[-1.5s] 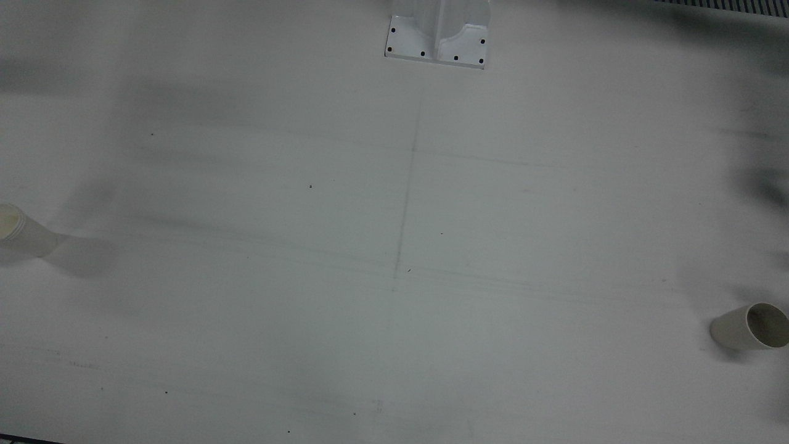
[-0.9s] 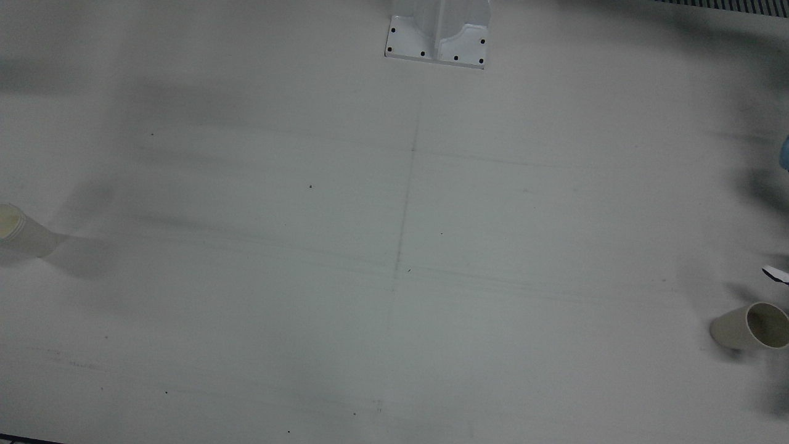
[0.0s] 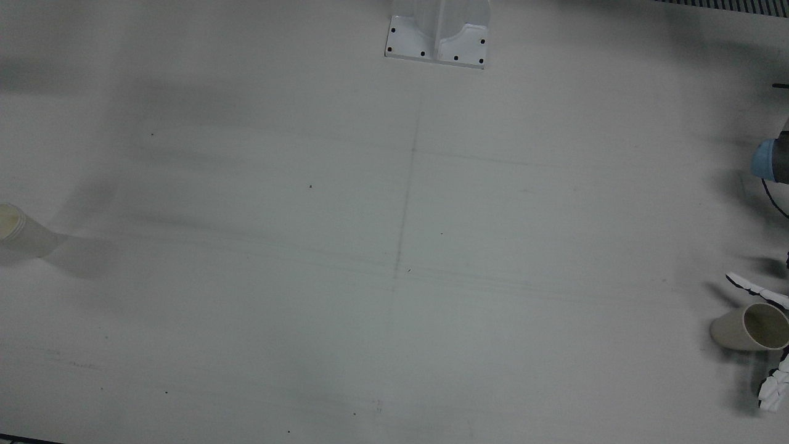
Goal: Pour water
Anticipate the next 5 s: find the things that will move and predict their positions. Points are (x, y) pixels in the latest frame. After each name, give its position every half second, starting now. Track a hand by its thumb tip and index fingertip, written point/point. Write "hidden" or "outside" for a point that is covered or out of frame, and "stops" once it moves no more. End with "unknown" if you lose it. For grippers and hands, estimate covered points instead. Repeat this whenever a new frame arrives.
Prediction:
beige paper cup: (750, 328) (748, 328) (746, 328) (742, 326) (738, 323) (735, 321) (738, 320) (740, 319) (743, 318) (745, 318) (674, 302)
off-white paper cup: (21, 232) (21, 232) (21, 232) (21, 232) (21, 232) (21, 232) (21, 232) (21, 232) (21, 230) (19, 219) (11, 197)
left robot hand: outside outside outside outside outside outside outside outside (56, 195)/(5, 254) (61, 217)/(26, 238) (38, 195)/(19, 212)
right robot hand: (727, 275)/(761, 393) (724, 277)/(743, 370) (721, 278)/(725, 347) (711, 287)/(715, 342) (700, 296)/(707, 340) (691, 304)/(701, 339) (693, 303)/(703, 337) (695, 302)/(705, 336) (697, 301)/(707, 334) (700, 301)/(710, 334) (633, 285)/(638, 317)

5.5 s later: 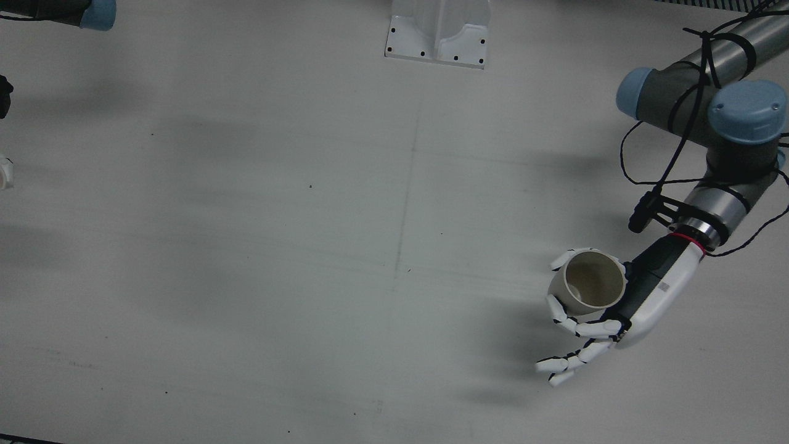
beige paper cup: (587, 282) (457, 234) (333, 189) (297, 185) (272, 175) (268, 175) (268, 176) (376, 230) (493, 288) (587, 319) (670, 339)
off-white paper cup: (1, 171) (4, 145) (10, 121) (74, 120) (151, 136) (166, 139) (171, 141) hidden hidden hidden hidden
left robot hand: (10, 163)/(4, 185) (13, 128)/(2, 163) (21, 95)/(4, 142) (105, 103)/(70, 133) (166, 117)/(149, 154) (183, 122)/(162, 158) (193, 125)/(166, 159) outside outside outside outside
right robot hand: (551, 266)/(550, 296) (451, 216)/(426, 253) (356, 169)/(306, 212) (323, 169)/(273, 200) (296, 160)/(249, 188) (292, 160)/(244, 187) (291, 161)/(243, 189) (383, 209)/(347, 242) (483, 260)/(460, 299) (566, 292)/(552, 331) (641, 316)/(635, 352)

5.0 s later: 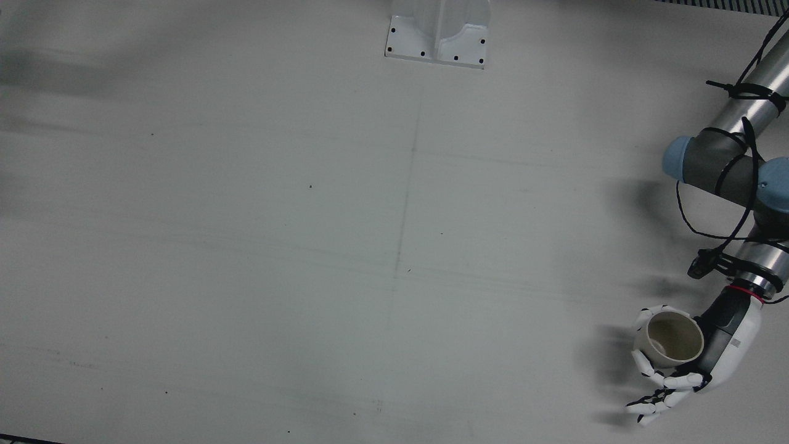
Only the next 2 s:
beige paper cup: (668, 339) (708, 339) (747, 339) (762, 339) (757, 338)
right robot hand: (640, 316)/(634, 352) (676, 321)/(676, 352) (712, 327)/(718, 353) (729, 315)/(734, 359) (732, 289)/(730, 370)

